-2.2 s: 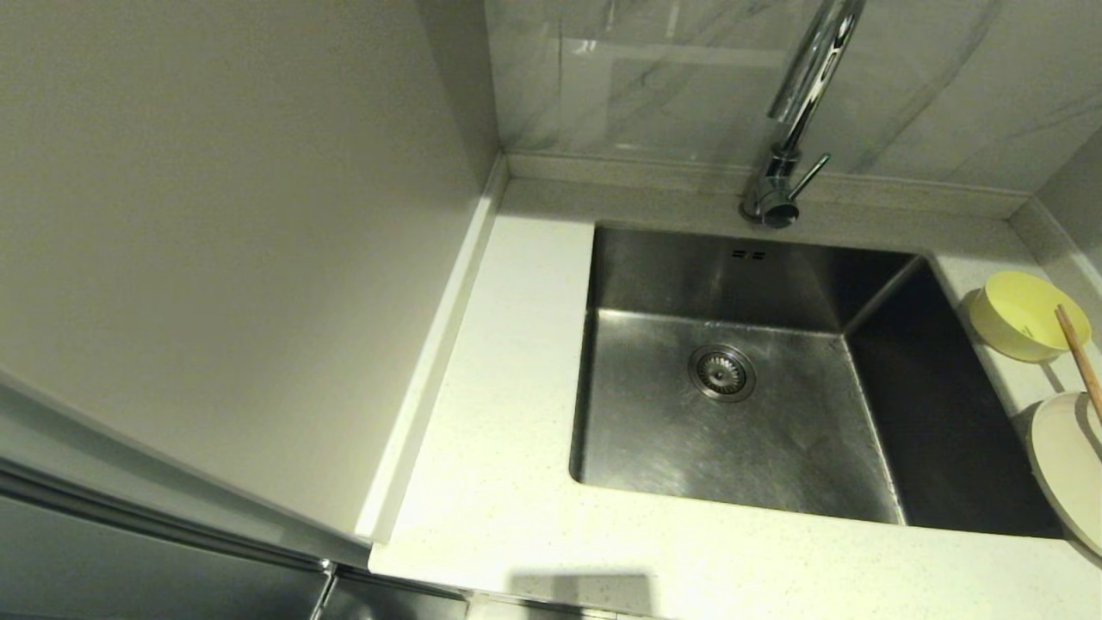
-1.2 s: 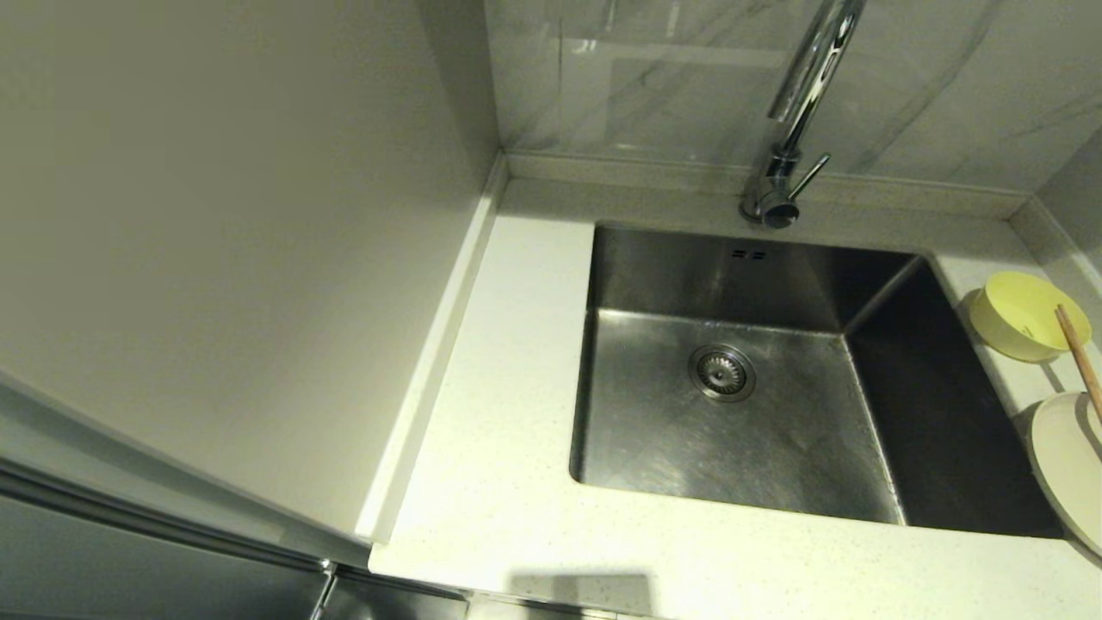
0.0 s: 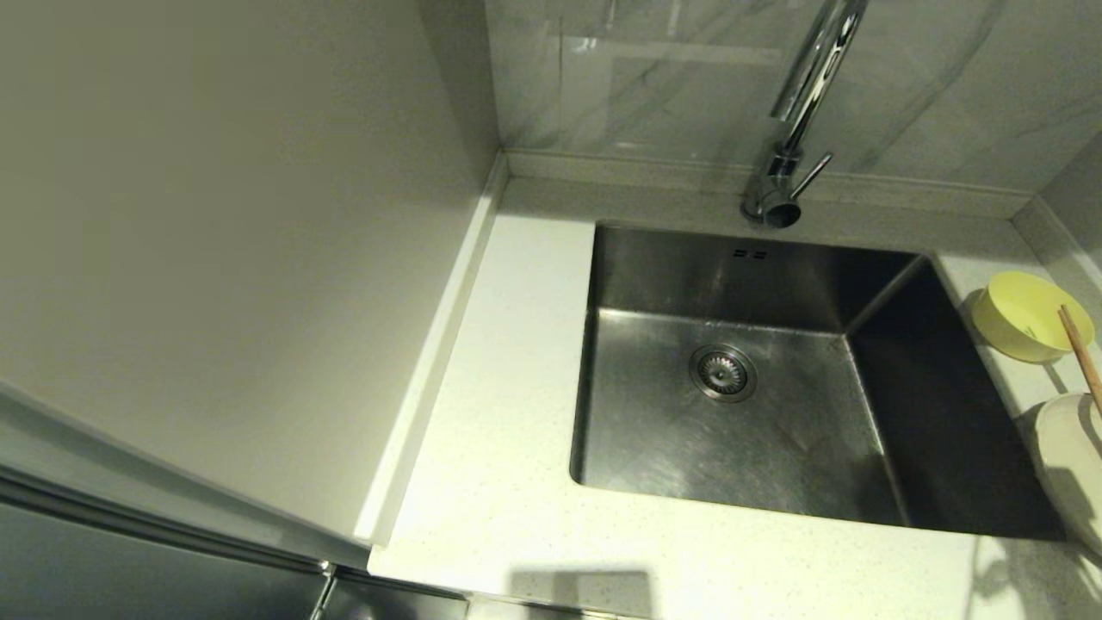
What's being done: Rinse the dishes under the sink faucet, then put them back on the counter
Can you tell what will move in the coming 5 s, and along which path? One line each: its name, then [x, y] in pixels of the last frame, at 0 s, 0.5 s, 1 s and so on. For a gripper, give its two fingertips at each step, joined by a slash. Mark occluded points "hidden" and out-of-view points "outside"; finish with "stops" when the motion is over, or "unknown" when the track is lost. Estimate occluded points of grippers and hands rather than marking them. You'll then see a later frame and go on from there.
robot's right gripper: outside outside outside outside outside outside outside [1075, 367]/outside [1000, 282]/[1075, 276] [962, 197]/[964, 198] [918, 169]/[920, 169]

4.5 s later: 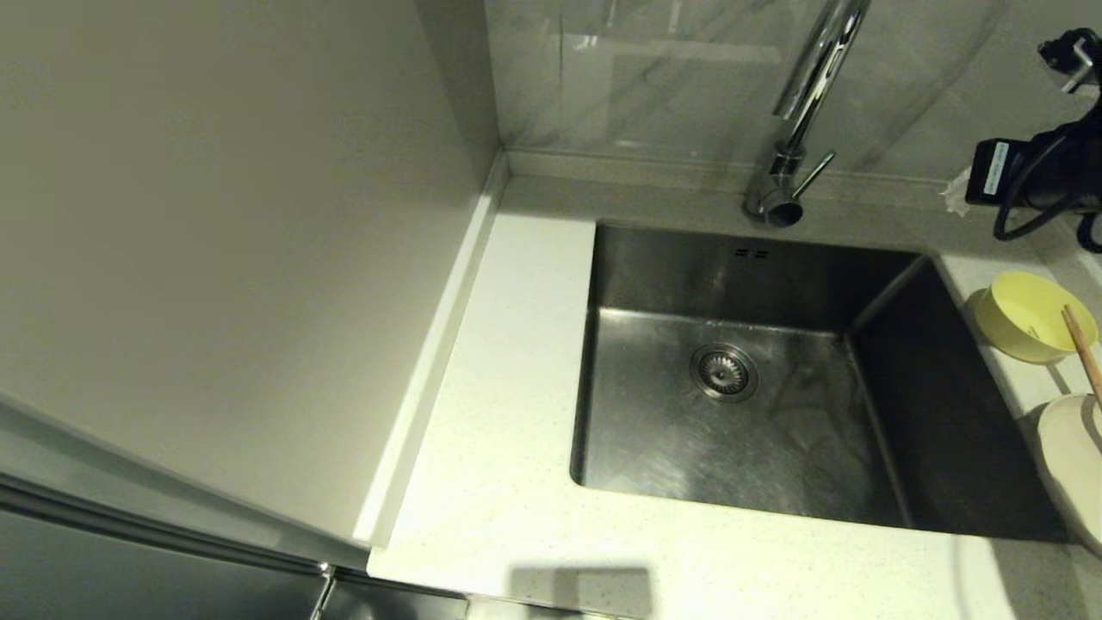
chrome faucet lever: [811, 174] [811, 174] [811, 174] [811, 174] [811, 174] [812, 175] [821, 189] stops
robot's right gripper: [958, 195]/[961, 195] [914, 168]/[916, 168] [880, 137]/[881, 138] [856, 134]/[857, 135] [830, 136]/[832, 136] [822, 148]/[823, 148] [829, 174]/[830, 174] [864, 170]/[865, 170] [992, 142]/[994, 141] [1100, 247]/outside outside

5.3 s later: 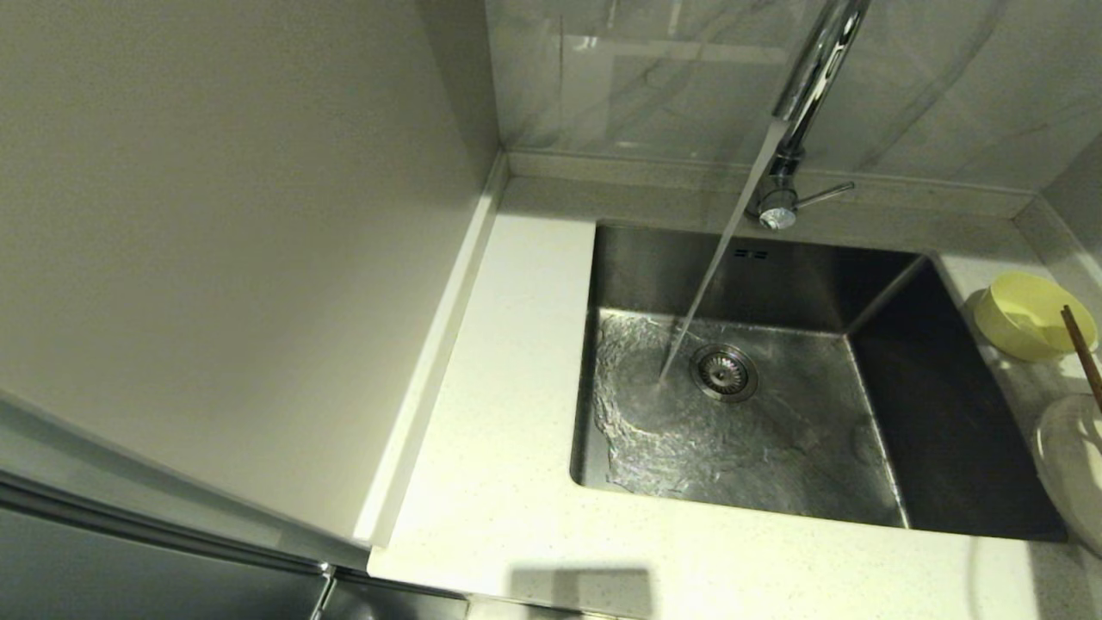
pair of wooden chopsticks: [1097, 394] [1097, 394] [1097, 394] [1097, 394] [1097, 394] [1100, 401] hidden hidden [1095, 351] [1068, 306] [1025, 208]
robot's right gripper: outside [1084, 348]/outside [1055, 364]/outside [1043, 372]/outside [1065, 372]/outside [1086, 384]/[1092, 384] [1100, 357]/outside outside outside [1063, 241]/[1067, 243] [1053, 157]/[1056, 161]

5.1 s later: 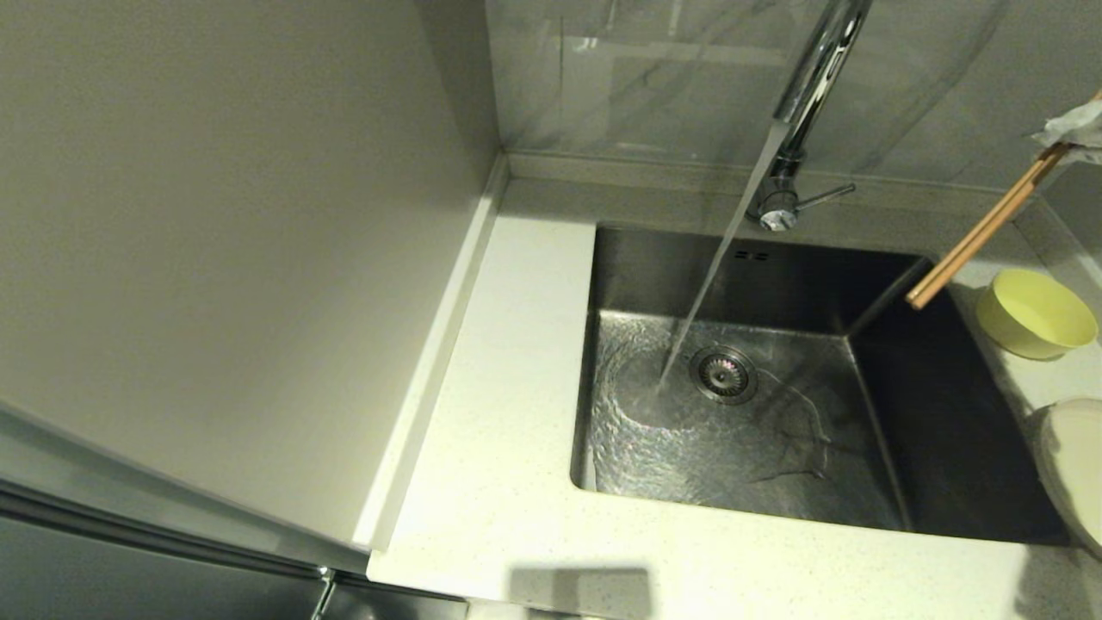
pair of wooden chopsticks: [1019, 193] [960, 163] [902, 160] [859, 159] [827, 161] [808, 167] [805, 171] [869, 202] [956, 242] [1041, 276] [1100, 242]
robot's right gripper: [1049, 146]/[1052, 150] [1010, 132]/[1012, 137] [944, 138]/[946, 142] [898, 137]/[900, 141] [867, 135]/[869, 139] [844, 139]/[846, 143] [839, 135]/[840, 139] [886, 149]/[889, 153] [1018, 153]/[1023, 154] [1039, 239]/[1045, 240] [1092, 240]/[1099, 238]

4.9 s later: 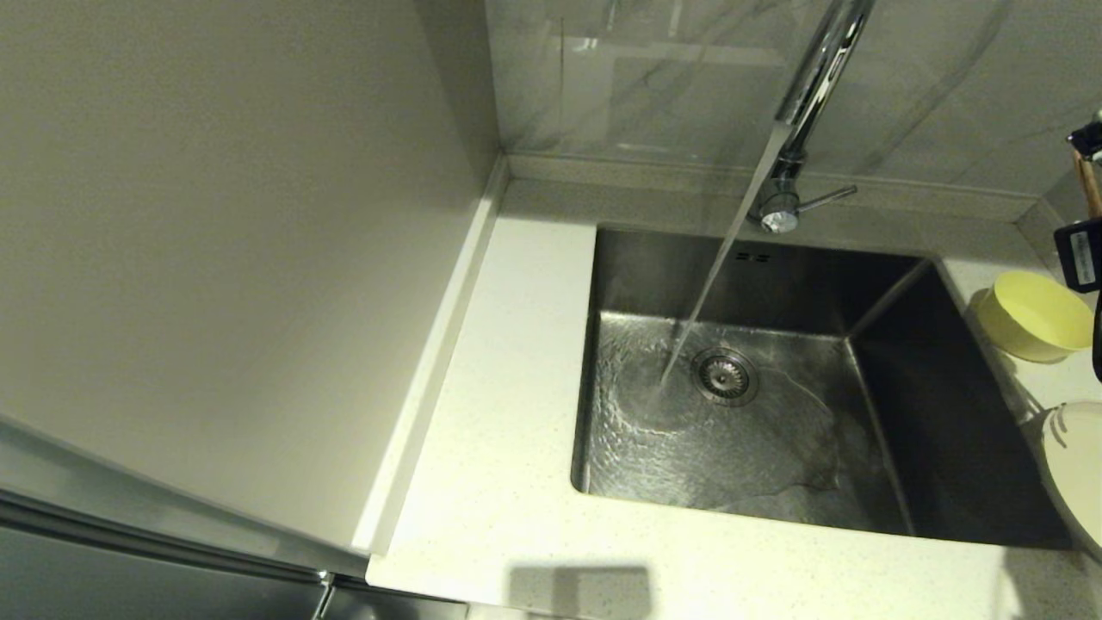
pair of wooden chopsticks: [1100, 238] [1095, 273] [1067, 278] [1037, 282] [1039, 265] [1036, 272] [1033, 278] stops
robot's right gripper: [1090, 235]/[1097, 233] [1078, 259]/[1084, 257] [1038, 245]/[1044, 242] [1009, 241]/[1014, 239] [1033, 239]/[1038, 236] [1021, 245]/[1025, 243] [1012, 248]/[1016, 245] [1007, 255]/[1011, 253] [993, 267]/[1026, 247] [981, 270]/[1047, 232] [992, 255]/[1078, 210]

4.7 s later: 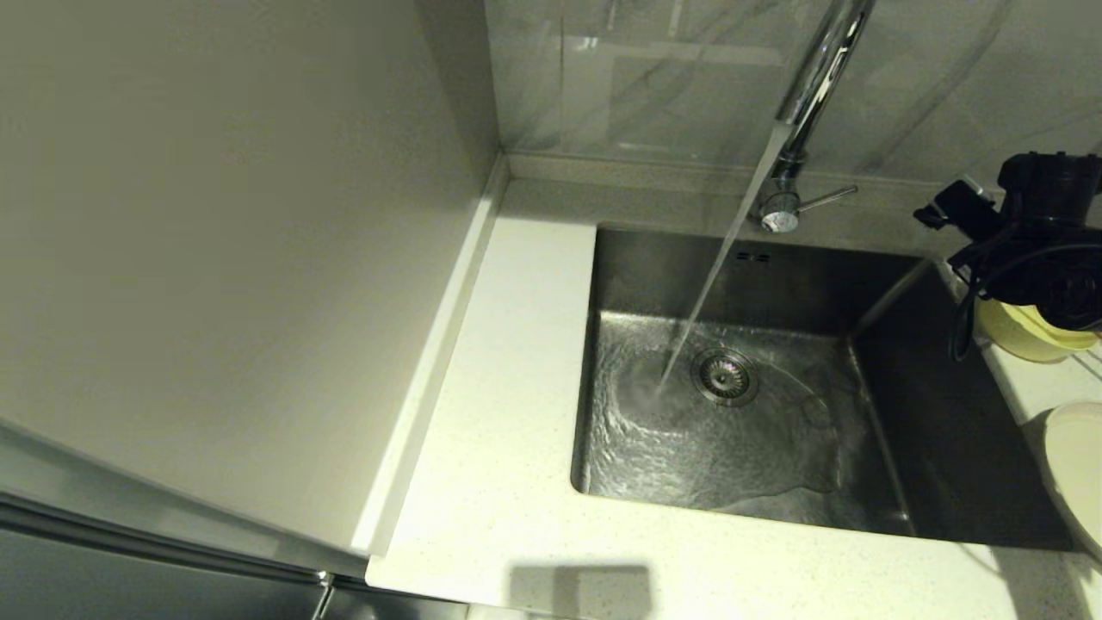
robot's right gripper: [982, 270]/[1056, 228] [1018, 234]/outside [1075, 315]/outside [1083, 430]/outside outside outside outside [1058, 457]/outside [1021, 452]/outside [1012, 468]/outside [1013, 477]/outside

